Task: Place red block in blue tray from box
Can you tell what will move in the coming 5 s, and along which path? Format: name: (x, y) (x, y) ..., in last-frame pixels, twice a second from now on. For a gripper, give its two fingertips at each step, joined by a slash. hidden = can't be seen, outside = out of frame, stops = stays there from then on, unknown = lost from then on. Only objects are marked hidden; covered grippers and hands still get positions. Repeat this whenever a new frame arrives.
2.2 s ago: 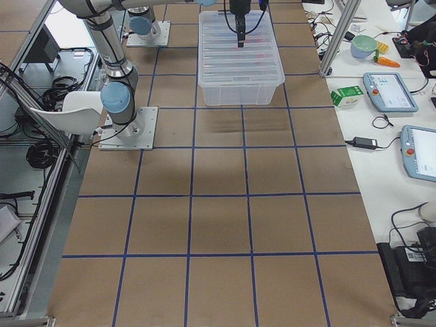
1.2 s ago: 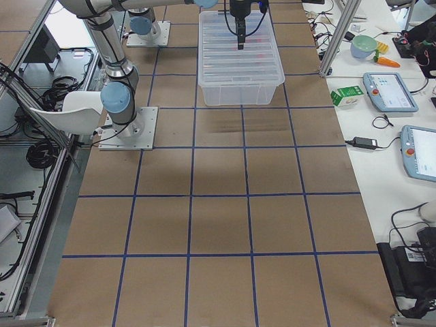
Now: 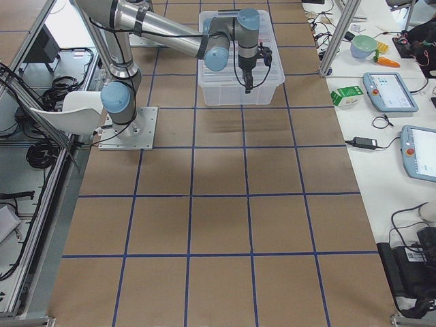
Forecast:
clear plastic box lid: (239, 46) (240, 49) (240, 52) (240, 57) (240, 63) (240, 70) (240, 75) stops
gripper: (248, 93)/(248, 90) (249, 99)/(249, 96) (250, 105)/(250, 101) (250, 112)/(250, 108) (250, 120)/(250, 116) (249, 128)/(249, 124) (247, 135)/(247, 131) (245, 123)/(245, 119) (242, 108)/(242, 105) (240, 92)/(240, 89) (243, 63)/(243, 61)

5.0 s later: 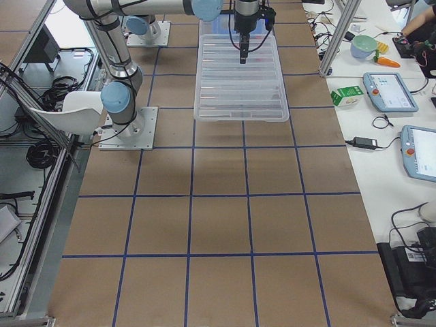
gripper: (243, 63)/(243, 61) (243, 60)/(243, 57) (244, 57)/(244, 54) (244, 56)/(244, 53) (244, 56)/(244, 53) (244, 56)/(244, 53) (244, 56)/(244, 53) (245, 57)/(245, 54) (247, 59)/(247, 56) (248, 88)/(248, 85) (246, 111)/(246, 108)

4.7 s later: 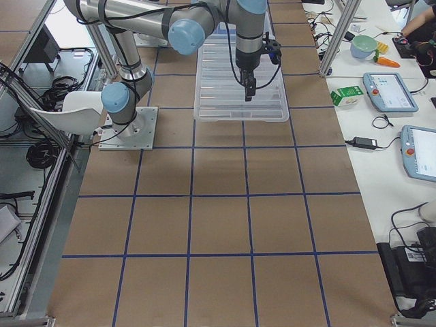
clear plastic box lid: (240, 76) (240, 76) (240, 76) (240, 74) (240, 66) (240, 55) (240, 52) (239, 48) stops
gripper: (248, 101)/(248, 97) (244, 119)/(244, 115) (240, 136)/(240, 132) (239, 141)/(239, 137) (241, 130)/(241, 126) (243, 117)/(243, 113) (243, 112)/(243, 108) (243, 107)/(243, 103) (243, 99)/(243, 95) (243, 88)/(243, 85) (243, 77)/(243, 74)

